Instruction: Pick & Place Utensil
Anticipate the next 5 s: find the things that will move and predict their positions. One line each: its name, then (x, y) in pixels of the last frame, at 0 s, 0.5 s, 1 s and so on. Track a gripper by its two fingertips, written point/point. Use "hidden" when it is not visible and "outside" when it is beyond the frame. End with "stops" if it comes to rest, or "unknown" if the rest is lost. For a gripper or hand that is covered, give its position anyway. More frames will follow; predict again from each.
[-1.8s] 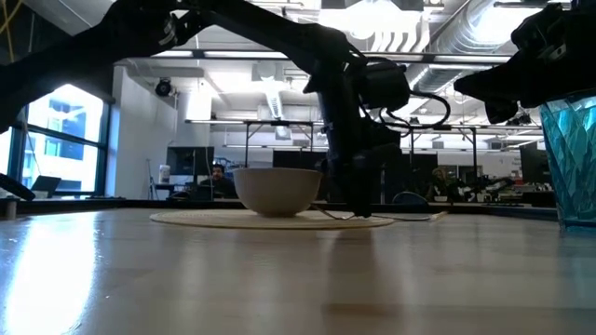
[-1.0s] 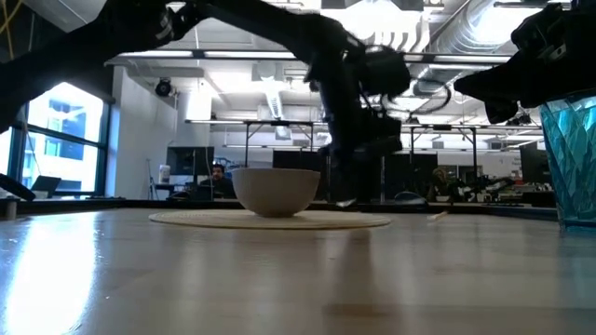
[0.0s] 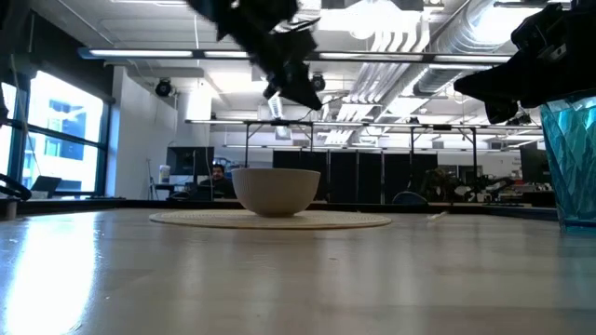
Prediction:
metal spoon: (319, 107) (314, 122) (309, 136) (307, 151) (310, 167) (311, 177) stops
robot's left gripper: (320, 107)/(320, 107) (291, 146)/(291, 146) (297, 157)/(297, 157) (301, 163)/(301, 163) (300, 174)/(300, 173) (298, 179)/(299, 179) (301, 154)/(302, 153) (308, 122)/(309, 121) (284, 113)/(284, 112) (246, 112)/(245, 111) (248, 105)/(248, 103)

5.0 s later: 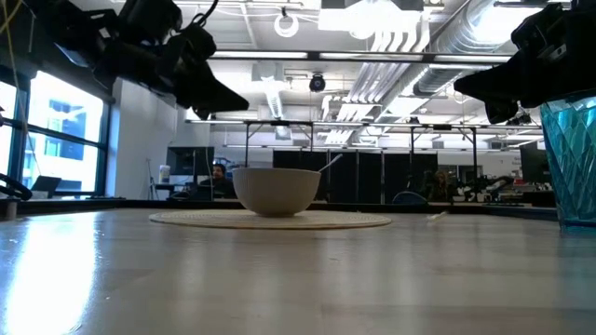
metal spoon: (311, 177) (311, 177) (311, 177) (311, 177) (311, 177) (311, 177) (311, 177) (311, 177) (311, 177) (315, 178) (323, 179)
white ribbed bowl: (277, 192) (277, 192) (277, 192) (277, 192) (277, 192) (277, 192) (277, 192) (277, 192) (277, 192) (281, 192) (293, 192)
round woven placemat: (270, 219) (270, 219) (270, 219) (270, 219) (270, 219) (270, 219) (270, 219) (270, 219) (270, 219) (275, 218) (289, 217)
robot's left gripper: (248, 105)/(248, 103) (251, 100)/(250, 99) (263, 76)/(263, 75) (264, 64)/(264, 62) (274, 5)/(273, 1) outside (251, 31)/(250, 27) (175, 108)/(172, 106) (174, 186)/(174, 185) (188, 219)/(188, 219) (210, 219)/(211, 220)
robot's right gripper: (456, 85)/(455, 86) (456, 85)/(455, 86) (456, 85)/(455, 86) (456, 85)/(455, 86) (456, 86)/(455, 86) (455, 55)/(454, 56) (449, 9)/(449, 9) outside outside outside outside

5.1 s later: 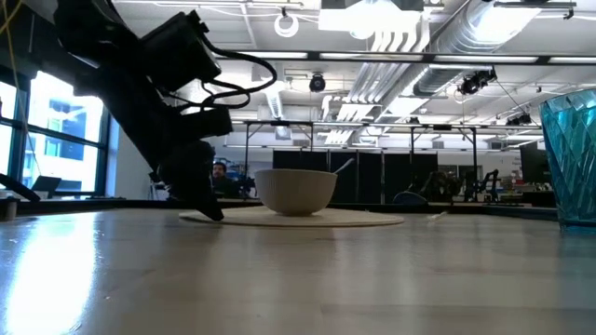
blue faceted cup: (587, 161) (587, 161) (587, 161) (587, 161) (578, 162) (543, 166) (542, 166) (541, 166) (536, 166) (531, 167) (531, 167)
robot's left gripper: (215, 220)/(216, 221) (225, 209)/(225, 209) (227, 161)/(228, 161) (230, 157)/(231, 157) (228, 156)/(229, 156) (224, 159)/(225, 159) (191, 171)/(191, 171) (157, 156)/(156, 155) (157, 154)/(155, 153) (149, 164)/(148, 164) (176, 137)/(176, 138)
robot's right gripper: outside outside/(442, 2) (558, 24)/(533, 56) outside outside (537, 134)/(575, 144) (577, 205)/outside (542, 212)/(588, 195) (523, 220)/(568, 207) (512, 192)/(554, 178) (485, 134)/(521, 132)

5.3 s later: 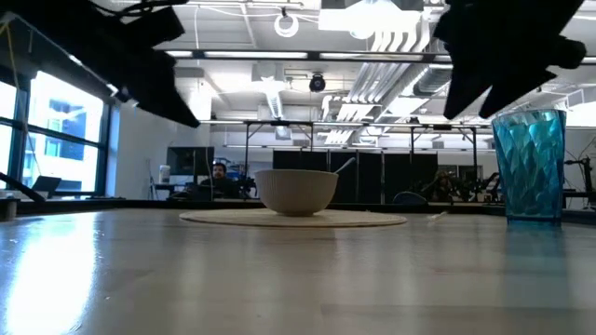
blue faceted cup: (531, 167) (531, 167) (531, 167) (531, 167) (529, 167) (527, 167) (501, 167) (501, 169) (500, 169) (494, 170) (480, 171)
robot's left gripper: (196, 122)/(197, 123) (240, 112)/(241, 112) (245, 115)/(246, 115) (244, 122)/(245, 122) (245, 122)/(246, 121) (240, 127)/(241, 126) stops
robot's right gripper: (447, 117)/(479, 115) (437, 142)/(470, 132) (470, 142)/(506, 133) (547, 130)/(584, 119) (536, 125)/(570, 125) (522, 128)/(560, 130) (484, 121)/(520, 128) (496, 139)/(536, 141) (510, 198)/(554, 199) (495, 195)/(535, 193) (469, 182)/(507, 181)

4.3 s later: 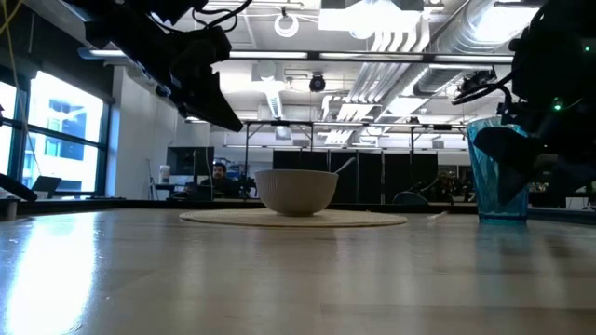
blue faceted cup: (500, 169) (486, 171) (471, 172) (468, 174) (468, 174) (468, 174) (461, 174) (451, 174) (431, 149) (390, 148) (377, 167)
robot's left gripper: (240, 127)/(241, 126) (237, 130)/(238, 129) (238, 129)/(238, 128) (238, 129)/(239, 128) (240, 127)/(241, 126) (241, 126)/(241, 125) (241, 126)/(241, 125) (241, 126)/(241, 125) (237, 121)/(237, 120) (231, 99)/(231, 97) (219, 93)/(220, 91)
robot's right gripper: (500, 199)/(542, 198) (476, 187)/(515, 186) (461, 174)/(496, 171) (464, 188)/(495, 186) (464, 197)/(495, 199) (454, 198)/(487, 197) (438, 186)/(470, 185) (431, 180)/(459, 179) (411, 152)/(435, 153) (372, 152)/(395, 154) (357, 173)/(380, 174)

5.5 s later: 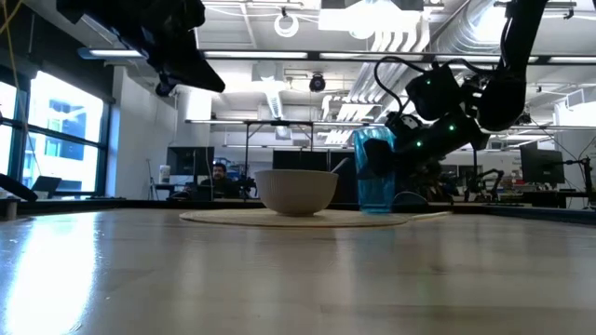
blue faceted cup: (374, 170) (371, 169) (368, 168) (369, 169) (368, 170) (367, 172) (365, 172) stops
robot's right gripper: (359, 175)/(382, 176) (354, 171)/(375, 173) (352, 172)/(371, 174) (353, 173)/(373, 174) (352, 175)/(373, 175) (357, 187)/(378, 186) (359, 192)/(380, 191) (359, 176)/(380, 175) (392, 180)/(408, 178) (412, 182)/(438, 182) (427, 199)/(462, 199)

